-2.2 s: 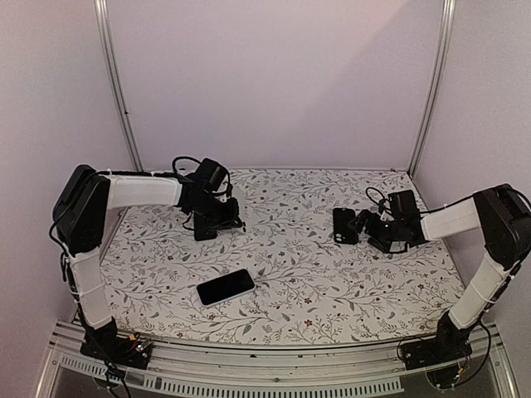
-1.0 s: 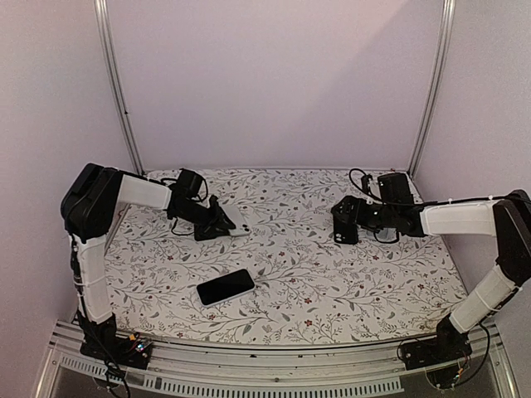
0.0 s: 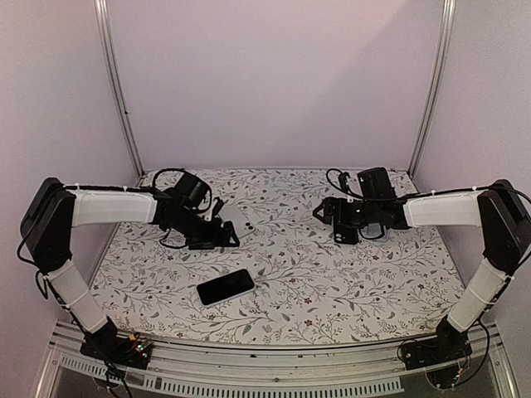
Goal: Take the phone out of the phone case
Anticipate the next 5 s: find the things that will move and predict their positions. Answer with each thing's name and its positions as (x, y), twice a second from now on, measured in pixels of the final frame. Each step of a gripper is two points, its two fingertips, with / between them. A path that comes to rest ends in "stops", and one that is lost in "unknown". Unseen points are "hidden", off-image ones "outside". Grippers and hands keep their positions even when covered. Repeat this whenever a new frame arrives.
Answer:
teal phone: (226, 287) (226, 287) (226, 287) (229, 291) (238, 297) (239, 298) (244, 294) (261, 264) (274, 256) (277, 251) (279, 233)
lavender phone case: (226, 288) (226, 288) (226, 288) (229, 292) (238, 298) (239, 298) (244, 295) (261, 265) (274, 257) (277, 252) (279, 234)
robot's left gripper: (214, 247)/(239, 244) (209, 279)/(236, 287) (203, 278)/(231, 287) (210, 286)/(236, 299) (222, 294)/(247, 313) (233, 287)/(255, 308) (241, 282)/(260, 299) (257, 253)/(277, 265) (272, 245)/(292, 254) (274, 242)/(294, 252) (262, 227)/(285, 237)
robot's right gripper: (314, 213)/(337, 218) (312, 212)/(335, 216) (311, 219)/(336, 222) (314, 218)/(338, 221) (318, 221)/(342, 224) (318, 223)/(342, 226) (312, 227)/(335, 230) (301, 238)/(318, 244) (290, 245)/(303, 252) (289, 240)/(290, 241) (290, 220)/(291, 221)

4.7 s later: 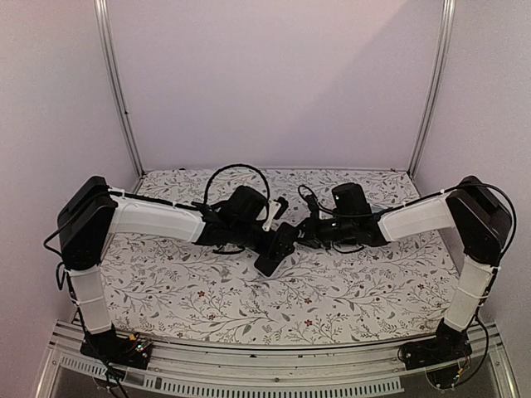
teal phone: (276, 250) (281, 218) (279, 207) (277, 196) (275, 188) (275, 185) (276, 184) (276, 182) (276, 181) (275, 177) (276, 174)
lavender phone case: (276, 250) (282, 219) (280, 208) (278, 197) (276, 189) (276, 186) (276, 185) (276, 182) (276, 182) (276, 178) (277, 175)
robot's left gripper: (271, 239)/(293, 250) (258, 223)/(278, 228) (254, 210)/(262, 200) (257, 211)/(259, 202) (259, 204)/(259, 199) (260, 199)/(259, 197) (258, 199)/(258, 196) (257, 195)/(257, 193) (256, 192)/(256, 190) stops
robot's right gripper: (288, 236)/(289, 238) (292, 208)/(294, 209) (292, 195)/(293, 197) (292, 186)/(292, 187) (289, 176)/(289, 178) (289, 174)/(290, 179) (302, 168)/(305, 179) (306, 169)/(308, 177) (306, 171)/(308, 177) (305, 168)/(307, 174) (304, 167)/(305, 174)

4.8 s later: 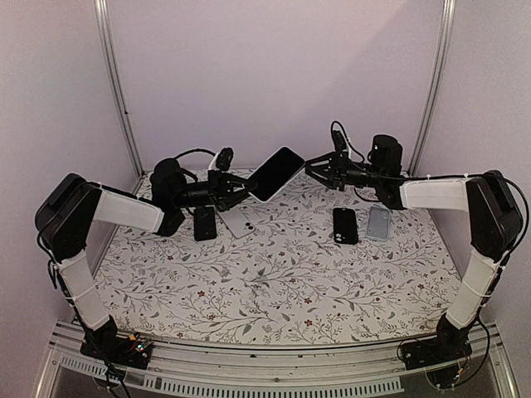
teal phone: (275, 174) (276, 174) (277, 175) (276, 177) (271, 186) (275, 194) (275, 196) (271, 207) (268, 214) (267, 216) (267, 221)
lavender phone case: (276, 175) (277, 175) (278, 176) (277, 178) (272, 186) (276, 195) (276, 197) (272, 208) (269, 215) (268, 217) (267, 222)
robot's left gripper: (257, 188)/(257, 187) (258, 189)/(258, 187) (258, 190)/(258, 188) (258, 191)/(257, 189) (260, 194)/(259, 187) (248, 190)/(256, 182) (255, 187)/(268, 180) (259, 201)/(283, 201) (257, 202)/(283, 205) (257, 204)/(283, 209) (256, 208)/(282, 214)
robot's right gripper: (305, 166)/(306, 173) (299, 167)/(300, 173) (295, 168)/(295, 172) (295, 169)/(295, 170) (286, 179)/(286, 180) (293, 185)/(294, 186) (291, 183)/(293, 183) (283, 193)/(286, 194) (280, 201)/(283, 201) (280, 203)/(283, 204) (278, 208)/(280, 209)

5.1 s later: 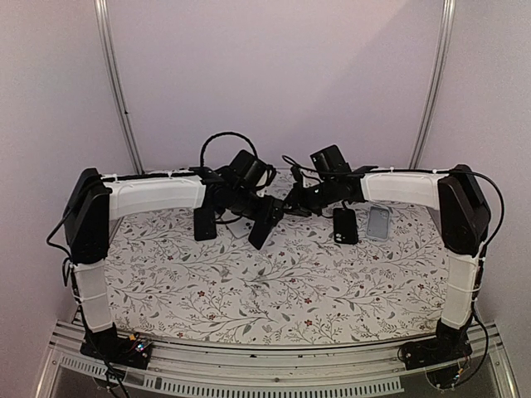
teal phone: (266, 222) (266, 234) (265, 237) (267, 235) (268, 230) (268, 229) (268, 229) (268, 228) (267, 226) (265, 225) (263, 223)
lavender phone case: (267, 223) (267, 235) (266, 238) (268, 237) stops
robot's left gripper: (255, 209)/(281, 216) (262, 224)/(280, 230) (264, 225)/(279, 231) (266, 224)/(281, 231) (268, 220)/(280, 227) (272, 220)/(279, 225) (277, 222)/(280, 224) (277, 222)/(279, 224) (275, 221)/(277, 223) stops
robot's right gripper: (278, 210)/(280, 211) (279, 226)/(282, 228) (279, 228)/(281, 230) (282, 229)/(283, 231) (283, 226)/(284, 229) (283, 225)/(284, 228) stops

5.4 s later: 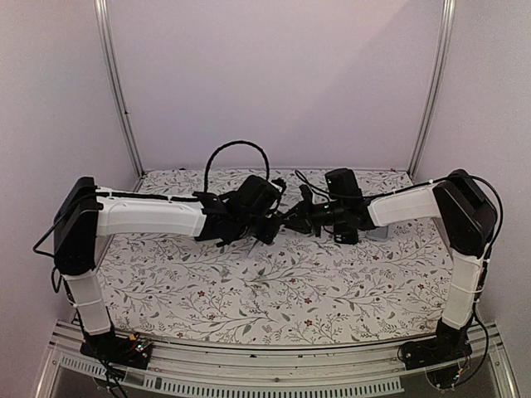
teal phone: (261, 221) (255, 213) (248, 204) (242, 197) (242, 204) (242, 212) (242, 212) (244, 213) (244, 215) (244, 217) (242, 224)
lavender phone case: (265, 233) (269, 232) (273, 231) (286, 226) (306, 220) (309, 214) (316, 223) stops
robot's left gripper: (268, 219)/(270, 220) (261, 213)/(262, 214) (245, 187)/(247, 187) (237, 178)/(238, 178) (236, 190)/(237, 190) (237, 195)/(238, 195) (237, 196)/(238, 196) (238, 196)/(239, 196) (238, 197)/(239, 196) (237, 200)/(239, 199) (235, 207)/(236, 206)
robot's right gripper: (281, 222)/(282, 224) (283, 221)/(284, 223) (292, 226)/(294, 228) (307, 214)/(309, 215) (323, 211)/(325, 212) (325, 200)/(326, 200) (330, 210)/(332, 210) (328, 210)/(333, 210) (327, 207)/(335, 207) (321, 205)/(334, 204) (314, 198)/(338, 197)

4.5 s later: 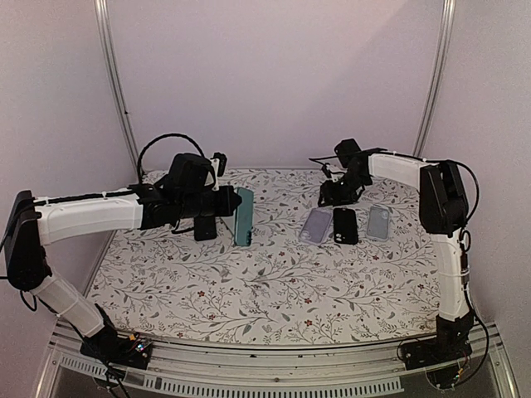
teal phone: (244, 217) (241, 225) (231, 252) (226, 263) stops
robot's left gripper: (237, 200)/(239, 200) (234, 207)/(236, 207) (222, 235)/(224, 235) (216, 247)/(217, 247) (213, 250)/(213, 249) (214, 248)/(215, 247) (209, 248)/(212, 246) (205, 246)/(212, 241) (198, 219)/(221, 207) (184, 195)/(211, 185) (167, 187)/(196, 178)
robot's right gripper: (320, 205)/(334, 204) (314, 196)/(338, 196) (313, 186)/(336, 187) (309, 185)/(332, 187) (306, 186)/(329, 188) (305, 187)/(328, 188) (305, 187)/(328, 189) (305, 187)/(328, 188) (309, 180)/(333, 182) (322, 170)/(349, 172) (364, 169)/(392, 171)

